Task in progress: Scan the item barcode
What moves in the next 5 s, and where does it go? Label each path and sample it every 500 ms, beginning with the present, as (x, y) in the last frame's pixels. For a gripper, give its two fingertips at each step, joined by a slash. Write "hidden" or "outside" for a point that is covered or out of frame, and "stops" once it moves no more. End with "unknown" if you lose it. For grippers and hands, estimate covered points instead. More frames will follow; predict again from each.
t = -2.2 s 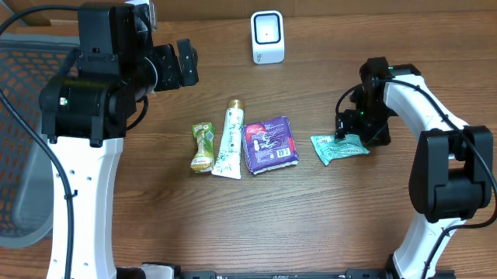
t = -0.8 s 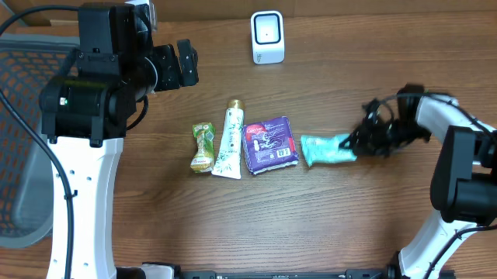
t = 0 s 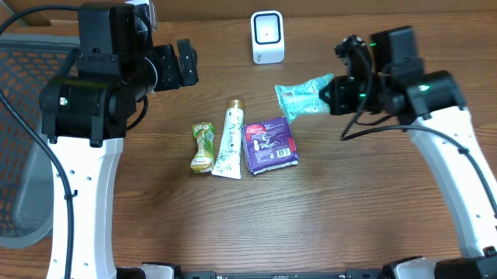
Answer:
teal packet: (304, 97) (300, 22) (279, 15) (275, 15) (282, 9) (330, 57) (375, 118) (391, 144) (394, 147) stops
robot's right gripper: (323, 94)/(323, 94) outside (280, 10)/(280, 10) (272, 26)/(272, 26) (279, 22)/(279, 22) (331, 70)/(331, 70) (397, 122)/(397, 122) (391, 129)/(412, 153) (287, 117)/(303, 122) (236, 154)/(236, 154) (252, 166)/(252, 166)

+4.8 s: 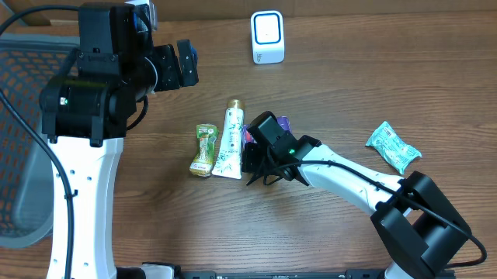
purple pack: (269, 143) (277, 134) (287, 124) (287, 124) (290, 120) (300, 112) (299, 112) (296, 110) (300, 103) (308, 92) (308, 73)
robot's right gripper: (247, 165)/(247, 165) (267, 164)/(267, 164) (317, 113)/(321, 116) (258, 134)/(259, 134) (278, 150)/(278, 150) (322, 108)/(343, 121) (303, 113)/(325, 126) (302, 117)/(312, 125) (304, 119)/(305, 120) (324, 114)/(325, 114) (326, 97)/(327, 97)

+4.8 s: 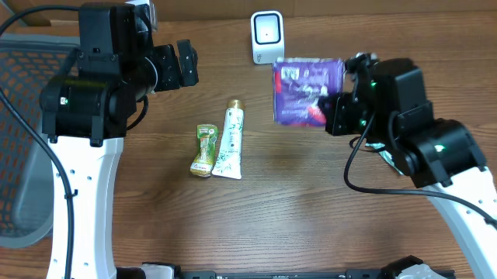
teal packet: (394, 147) hidden hidden (394, 147) (394, 147) (394, 147) (394, 147) (394, 147) (394, 147) (401, 152) (412, 154)
purple pack: (308, 91) (308, 44) (308, 7) (303, 7) (291, 7) (283, 10) (292, 12) (268, 8) (330, 99) (359, 133) (378, 139)
robot's right gripper: (323, 104)/(324, 104) (330, 64)/(331, 64) (313, 7)/(314, 7) (302, 5)/(302, 4) outside (293, 16)/(293, 15) (298, 16)/(299, 15) (288, 32)/(288, 31) (347, 101)/(348, 101) (379, 148)/(379, 148) (411, 143)/(424, 153)

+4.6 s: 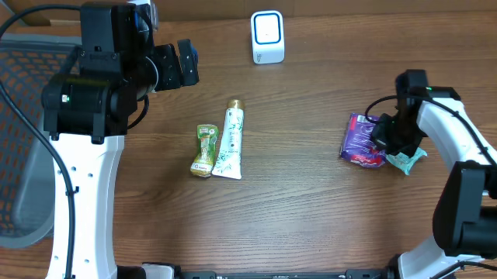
teal packet: (402, 153) (415, 154) (427, 155) (435, 155) stops
purple pack: (365, 140) (381, 138) (397, 137) (407, 136) stops
white tube with gold cap: (231, 141) (231, 141) (231, 141) (231, 141) (231, 141) (253, 141) (274, 140) (292, 139) (293, 139) (298, 139) (266, 128)
robot's right gripper: (382, 149)/(383, 150) (411, 144)/(431, 159) (350, 95)/(379, 106) (237, 129)/(256, 131) (233, 150)/(244, 152) (243, 153)/(243, 153) (296, 150)/(316, 150) (267, 145)/(289, 138) (282, 162)/(302, 150) (299, 160)/(305, 157) (259, 150)/(260, 150)

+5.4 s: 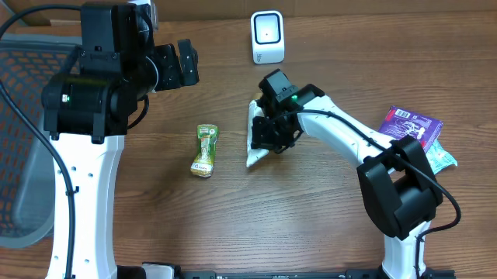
white tube with gold cap: (258, 130) (276, 141) (276, 141) (276, 141) (276, 141) (274, 137) (283, 111) (292, 84) hidden (311, 6) (298, 15)
robot's right gripper: (255, 149)/(256, 149) (273, 157)/(293, 162) (281, 135)/(300, 140) (280, 144)/(297, 150) (272, 148)/(280, 153) (273, 149)/(276, 150) (282, 108)/(283, 108) (286, 99)/(287, 99) (329, 31)/(330, 31) (313, 6)/(314, 5) (300, 22)/(300, 22)

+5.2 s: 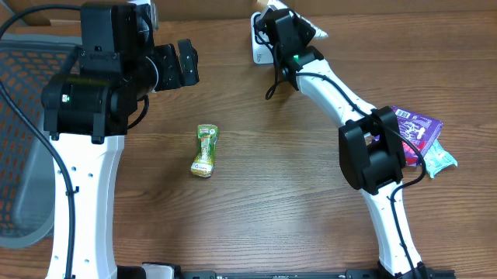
teal packet: (435, 155) (435, 155) (435, 155) hidden hidden hidden (464, 197) stops
purple pack: (407, 136) (407, 136) (407, 136) (407, 136) (414, 142) (433, 157) (444, 167) stops
white tube with gold cap: (291, 20) (277, 43) (285, 61) (346, 100) (375, 120) (382, 118) (386, 116) stops
robot's right gripper: (299, 27)/(300, 27) (297, 46)/(297, 46) (281, 73)/(281, 73) (357, 105)/(357, 105) (379, 133)/(379, 133) (335, 110)/(362, 125) (212, 142)/(236, 147) (204, 171)/(216, 172) (231, 157)/(250, 156) (200, 154)/(220, 147) (175, 153)/(194, 142)

